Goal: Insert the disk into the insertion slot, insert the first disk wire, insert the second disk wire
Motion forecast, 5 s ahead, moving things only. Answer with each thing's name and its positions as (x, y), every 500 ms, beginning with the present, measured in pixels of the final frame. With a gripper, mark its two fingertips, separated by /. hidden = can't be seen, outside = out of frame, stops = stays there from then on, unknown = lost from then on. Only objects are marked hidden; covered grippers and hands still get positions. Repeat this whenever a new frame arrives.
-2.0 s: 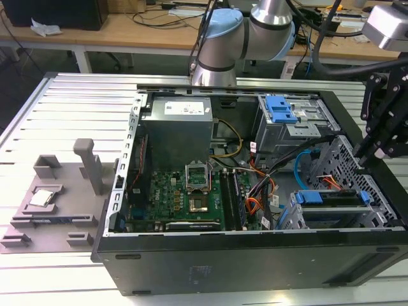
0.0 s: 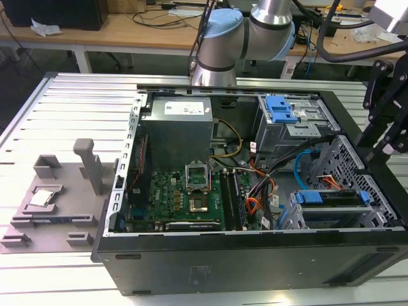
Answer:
gripper: (367, 139)/(377, 152) (362, 137)/(371, 150) (349, 132)/(357, 144) (341, 129)/(349, 141) (334, 126)/(342, 137) (330, 125)/(337, 137) (327, 129)/(336, 140) (323, 135)/(331, 147) (319, 141)/(327, 152) (317, 144)/(325, 155) (317, 145)/(325, 156)

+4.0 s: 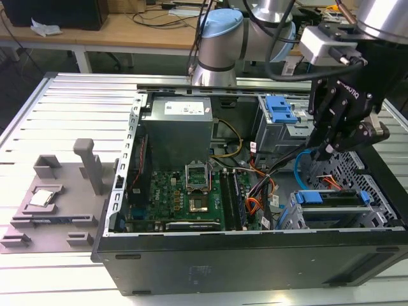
blue disk data cable: (298, 166) (298, 166) (298, 166) (298, 166) (299, 166) (301, 166) (304, 165) (307, 165) (308, 165) stops
gripper: (319, 141)/(327, 152) (317, 144)/(325, 155) (317, 145)/(325, 156) (320, 149)/(322, 152) (320, 150)/(322, 153) (321, 150)/(323, 153) (332, 150)/(334, 153) (334, 153)/(336, 156) (336, 156)/(338, 159) (338, 159)/(340, 162) (340, 163)/(342, 166)

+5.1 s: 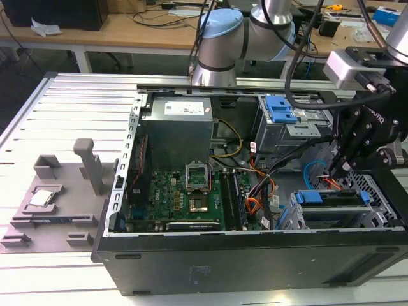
gripper: (340, 164)/(342, 167) (341, 166)/(343, 169) (341, 167)/(343, 170) (341, 168)/(343, 172) (340, 169)/(342, 173) (340, 170)/(342, 173) (340, 171)/(342, 174) (340, 171)/(342, 174) (340, 171)/(342, 174) (340, 173)/(342, 176) (341, 175)/(343, 178)

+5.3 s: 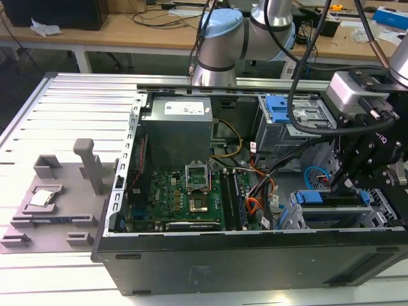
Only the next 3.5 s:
gripper: (342, 177)/(344, 181) (343, 179)/(346, 182) (343, 179)/(345, 182) (342, 180)/(344, 184) (342, 182)/(344, 186) (341, 183)/(344, 186) (343, 177)/(348, 184) (353, 168)/(355, 171)

